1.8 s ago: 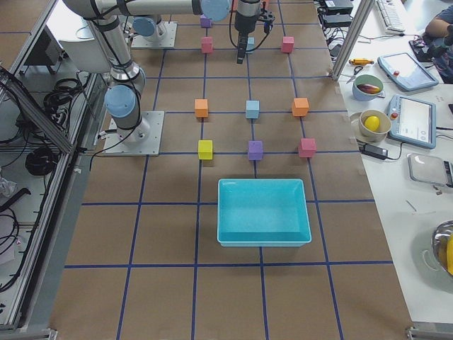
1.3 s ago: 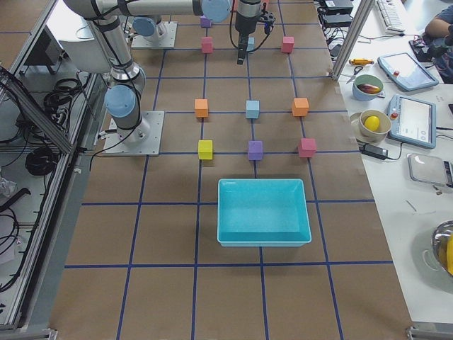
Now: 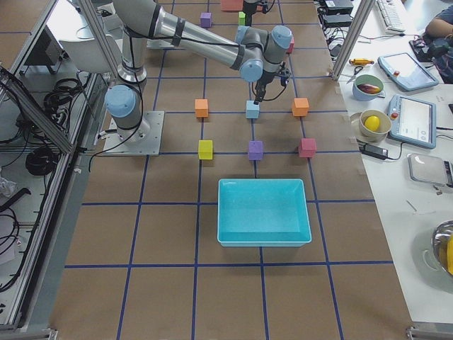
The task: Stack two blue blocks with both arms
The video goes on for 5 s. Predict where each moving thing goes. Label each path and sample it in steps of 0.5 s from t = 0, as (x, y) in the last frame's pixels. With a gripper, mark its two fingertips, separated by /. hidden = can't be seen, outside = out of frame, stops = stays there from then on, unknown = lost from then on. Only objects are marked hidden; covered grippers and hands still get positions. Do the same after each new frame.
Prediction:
light blue block: (253, 109) (253, 109) (253, 109) (254, 107) (258, 95) (262, 83) (265, 72) (260, 71) stops
right gripper: (256, 103)/(256, 96) (255, 108)/(255, 100) (254, 112)/(254, 104) (254, 113)/(254, 104) (259, 100)/(258, 92) (263, 88)/(263, 80) (266, 77)/(265, 69) (260, 75)/(260, 68) (260, 77)/(260, 69) (261, 78)/(261, 70) (265, 77)/(265, 69)
left gripper: (247, 33)/(247, 28) (247, 39)/(247, 33) (246, 44)/(246, 38) (246, 48)/(246, 41) (247, 46)/(247, 40) (248, 44)/(248, 38) (250, 42)/(250, 36) (253, 39)/(253, 33) (255, 39)/(255, 33) (257, 40)/(257, 34) (258, 43)/(258, 37)

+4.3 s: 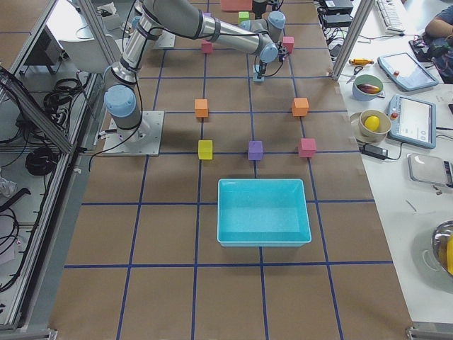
right gripper: (260, 78)/(260, 70) (264, 77)/(264, 69) (268, 76)/(267, 69) (269, 75)/(269, 68) (262, 73)/(261, 66) (256, 70)/(256, 63) (250, 67)/(250, 61) (248, 65)/(248, 59) (247, 64)/(247, 58) stops
left gripper: (256, 39)/(256, 33) (257, 42)/(257, 36) (259, 45)/(259, 39) (260, 49)/(260, 44) (260, 61)/(260, 55) (261, 64)/(261, 58) (261, 67)/(261, 60) (262, 61)/(262, 55) (263, 56)/(263, 50) (263, 51)/(263, 45) (257, 45)/(257, 40)

